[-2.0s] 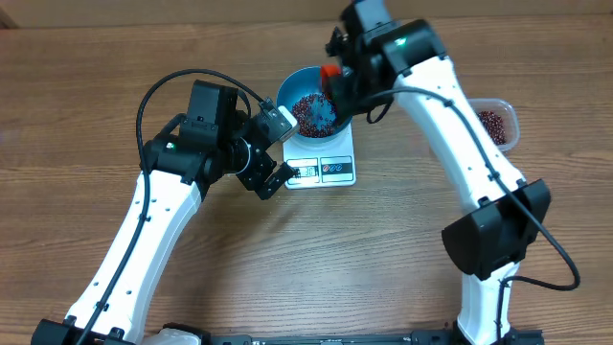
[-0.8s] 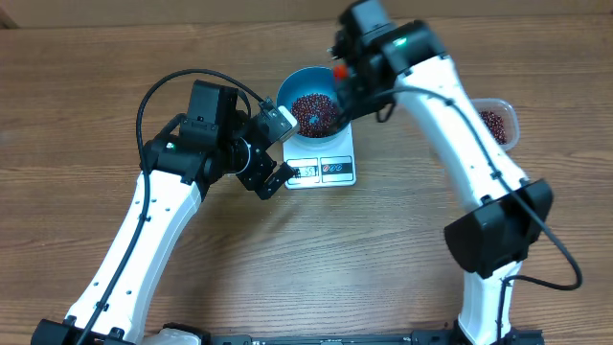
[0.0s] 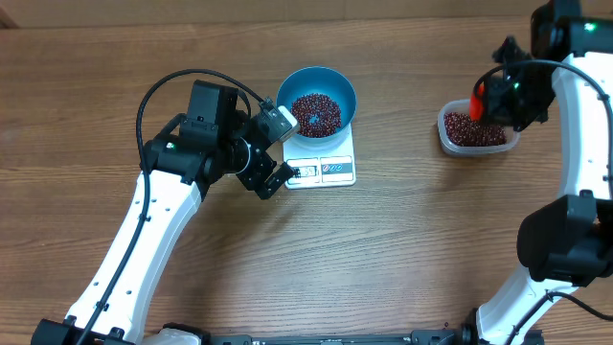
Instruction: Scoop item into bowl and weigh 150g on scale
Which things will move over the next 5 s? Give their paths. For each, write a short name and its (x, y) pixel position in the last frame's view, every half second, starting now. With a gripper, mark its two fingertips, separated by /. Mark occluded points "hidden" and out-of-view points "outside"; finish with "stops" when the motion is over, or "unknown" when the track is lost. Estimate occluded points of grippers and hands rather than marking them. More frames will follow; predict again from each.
red measuring scoop: (479, 105) (488, 119) hidden hidden hidden hidden hidden hidden hidden hidden (479, 126)
robot's right gripper: (483, 126)/(483, 126) (493, 141)/(493, 141) (498, 143)/(498, 143) (496, 146)/(496, 146) (493, 147)/(493, 147) (486, 148)/(486, 148) (480, 150)/(480, 150) (478, 150)/(478, 150) (474, 149)/(474, 149) (471, 146)/(471, 146) (479, 143)/(479, 143)

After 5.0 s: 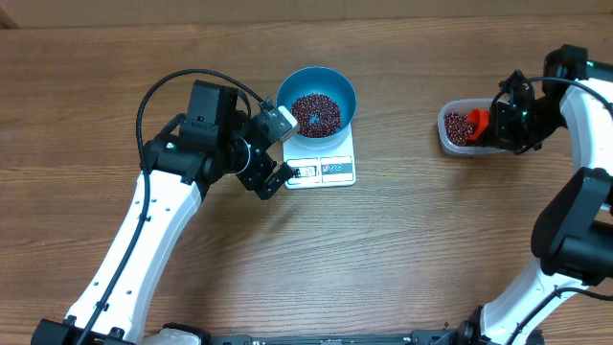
red measuring scoop: (478, 126) (482, 126) (473, 128) (466, 129) (467, 125) (472, 121) (477, 117) (470, 110) (429, 103) (383, 99) (350, 93)
robot's right gripper: (479, 143)/(479, 143) (494, 145)/(494, 145) (482, 148)/(482, 148) (459, 151)/(459, 151) (468, 144)/(468, 144) (476, 148)/(476, 148) (482, 141)/(482, 141) (479, 133)/(479, 133) (432, 127)/(432, 127) (394, 122)/(394, 122) (357, 114)/(357, 114)

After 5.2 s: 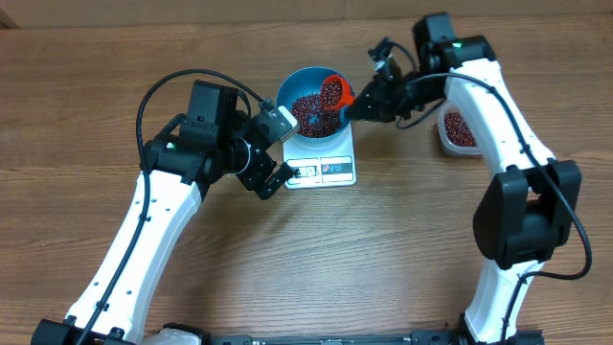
red measuring scoop: (337, 94) (327, 89) (321, 86) (335, 82) (420, 77) (470, 106) (489, 119) (481, 123) (472, 126) (465, 127) (467, 126)
robot's right gripper: (348, 115)/(348, 115) (339, 117)/(339, 117) (342, 115)/(342, 115) (340, 113)/(340, 113) (447, 99)/(447, 99) (500, 129)/(500, 129) (490, 142)/(490, 142) (486, 144)/(486, 144) (463, 145)/(463, 145) (457, 147)/(457, 147) (467, 145)/(467, 145)

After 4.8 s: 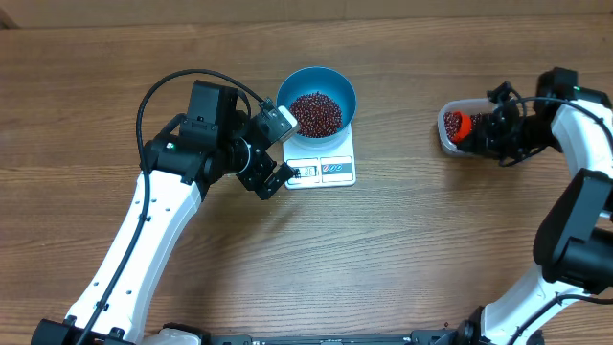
red measuring scoop: (462, 127) (475, 123) (482, 115) (442, 106) (391, 99) (359, 90) (331, 80) hidden (334, 79) (453, 71) (486, 97)
robot's right gripper: (460, 147)/(460, 147) (478, 143)/(478, 143) (486, 137)/(486, 137) (469, 124)/(469, 124) (401, 123)/(401, 123) (357, 108)/(357, 108) (345, 110)/(345, 110) (349, 107)/(349, 107) (350, 106)/(350, 106) (457, 96)/(457, 96) (502, 121)/(502, 121)

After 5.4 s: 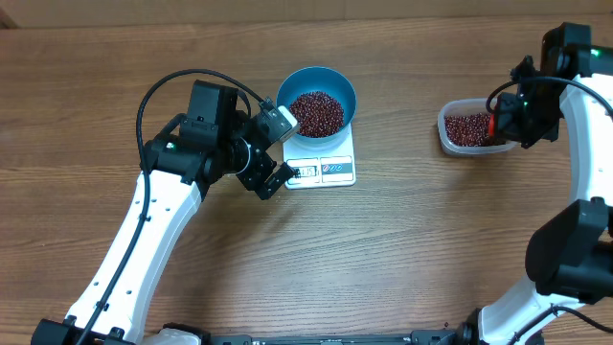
red measuring scoop: (494, 123) hidden (466, 129) (459, 129) (461, 125) (474, 118) (477, 113) (441, 100) (393, 93) (361, 89) (334, 84)
robot's right gripper: (499, 138)/(499, 138) (480, 148)/(480, 148) (465, 151)/(465, 151) (455, 153)/(455, 153) (458, 145)/(458, 145) (481, 142)/(481, 142) (482, 138)/(482, 138) (445, 126)/(445, 126) (400, 118)/(400, 118) (352, 114)/(352, 114) (342, 114)/(342, 114)

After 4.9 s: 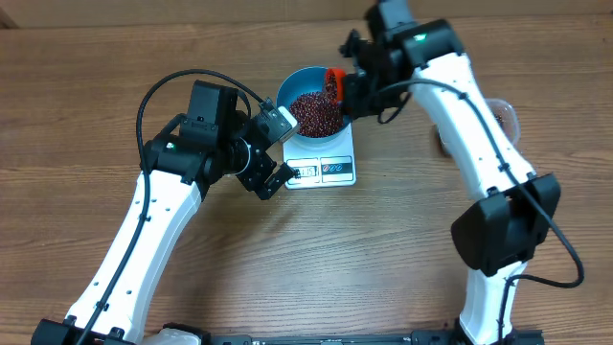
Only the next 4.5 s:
red measuring scoop: (335, 85) hidden (331, 79) (401, 69) (478, 86) (489, 116) (484, 121) (479, 126) (471, 127) (464, 127)
robot's right gripper: (345, 112)/(345, 112) (342, 113)/(342, 113) (344, 111)/(344, 111) (407, 92)/(407, 92) (494, 111)/(494, 111) (492, 139)/(492, 139) (485, 142)/(485, 142) (480, 147)/(480, 147) (462, 146)/(462, 146) (457, 146)/(457, 146)

